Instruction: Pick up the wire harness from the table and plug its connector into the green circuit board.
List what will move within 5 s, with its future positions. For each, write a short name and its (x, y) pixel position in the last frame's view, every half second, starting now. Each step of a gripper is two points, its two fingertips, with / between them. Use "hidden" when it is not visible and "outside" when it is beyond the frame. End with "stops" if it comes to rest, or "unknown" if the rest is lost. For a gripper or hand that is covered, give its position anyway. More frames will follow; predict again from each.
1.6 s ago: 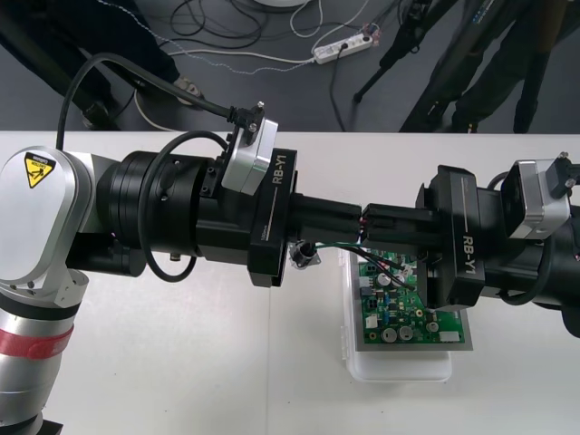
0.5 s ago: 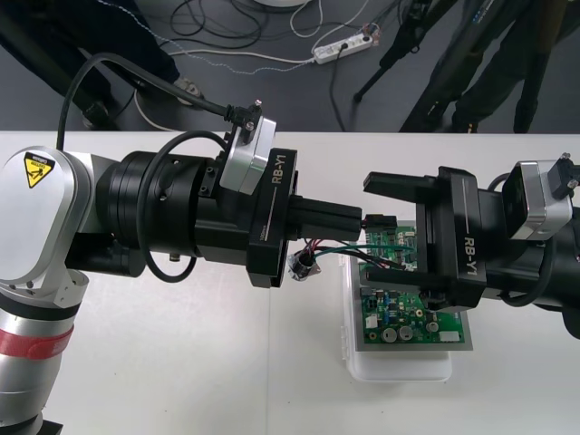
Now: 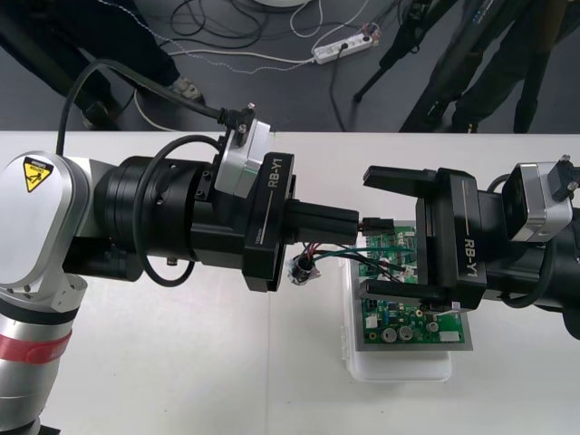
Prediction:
wire harness with black connector: (344, 253) (314, 259) (287, 266) (272, 270) (268, 284) (280, 297) (292, 310) (302, 319) (307, 314) (310, 310) (315, 305)
robot's left gripper: (351, 237)/(352, 235) (317, 238)/(317, 235) (276, 252)/(276, 250) (261, 259)/(261, 258) (258, 276)/(258, 274) (261, 307)/(261, 305) (277, 319)/(277, 317) (296, 317)/(296, 315) (303, 309)/(303, 307) (310, 305)/(310, 304) (320, 299)/(320, 297)
robot's right gripper: (362, 276)/(364, 178) (371, 288)/(369, 192) (426, 320)/(408, 232) (485, 331)/(458, 253) (512, 327)/(490, 260) (518, 317)/(505, 254) (500, 313)/(486, 255) (489, 307)/(477, 250) (478, 305)/(465, 249) (476, 305)/(462, 250) (466, 308)/(452, 253)

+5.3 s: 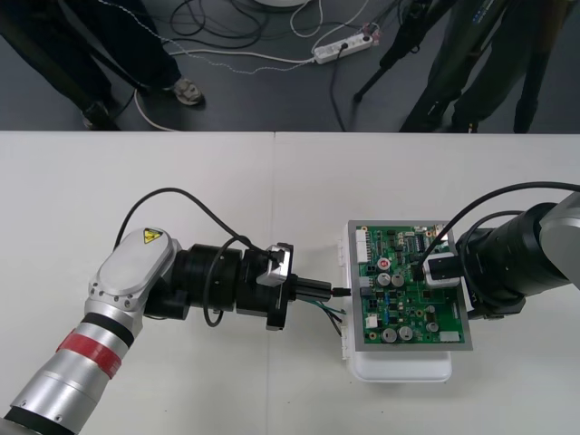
robot's left gripper: (325, 299)/(325, 297) (332, 299)/(332, 297) (333, 299)/(333, 297) (335, 299)/(335, 297) stops

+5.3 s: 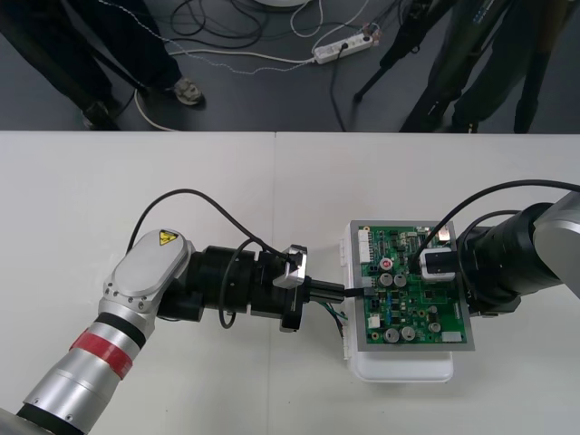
wire harness with black connector: (326, 302) (327, 301) (328, 301) (329, 301) (329, 300) (329, 301) (326, 299) (311, 291) (290, 286) (285, 296) (302, 300)
robot's left gripper: (338, 301)/(338, 299) (339, 299)/(339, 297) (340, 298)/(340, 296) (341, 299)/(341, 297) (342, 296)/(342, 295) (342, 298)/(342, 296) (339, 298)/(339, 296) (322, 290)/(322, 288) (284, 281)/(284, 279) (282, 291)/(282, 289) (304, 298)/(305, 296)

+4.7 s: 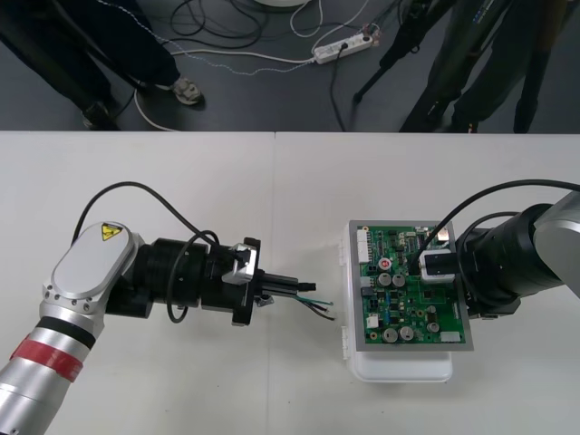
wire harness with black connector: (293, 299) (308, 301) (312, 302) (317, 302) (322, 302) (325, 301) (325, 300) stops
robot's left gripper: (291, 294)/(291, 292) (313, 298)/(313, 297) (320, 300)/(320, 298) (331, 299)/(332, 297) (337, 300)/(337, 298) (337, 301)/(337, 299) (338, 298)/(338, 296) (340, 299)/(340, 298) (344, 300)/(344, 299) stops

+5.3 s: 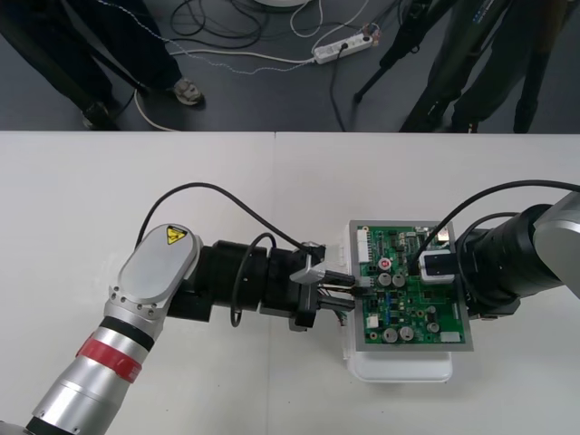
robot's left gripper: (348, 308)/(348, 291) (347, 337)/(351, 282) (345, 336)/(349, 282) (300, 306)/(302, 255) (240, 295)/(244, 242) (190, 281)/(195, 226) (158, 269)/(165, 213) (118, 266)/(132, 204) (108, 278)/(126, 214) (106, 284)/(124, 221) (105, 285)/(123, 222)
robot's right gripper: (461, 307)/(451, 252) (462, 307)/(452, 253) (462, 307)/(452, 252) (461, 307)/(451, 253) (462, 306)/(452, 251) (475, 293)/(459, 238) (494, 282)/(474, 221) (493, 285)/(464, 218) (493, 298)/(474, 222) (492, 311)/(471, 234) (504, 333)/(477, 256)

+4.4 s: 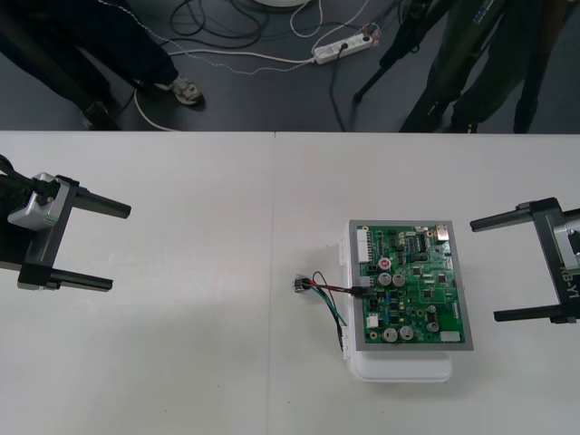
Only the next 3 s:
robot's right gripper: (491, 306)/(471, 229) (504, 333)/(477, 257) (498, 331)/(474, 256) stops

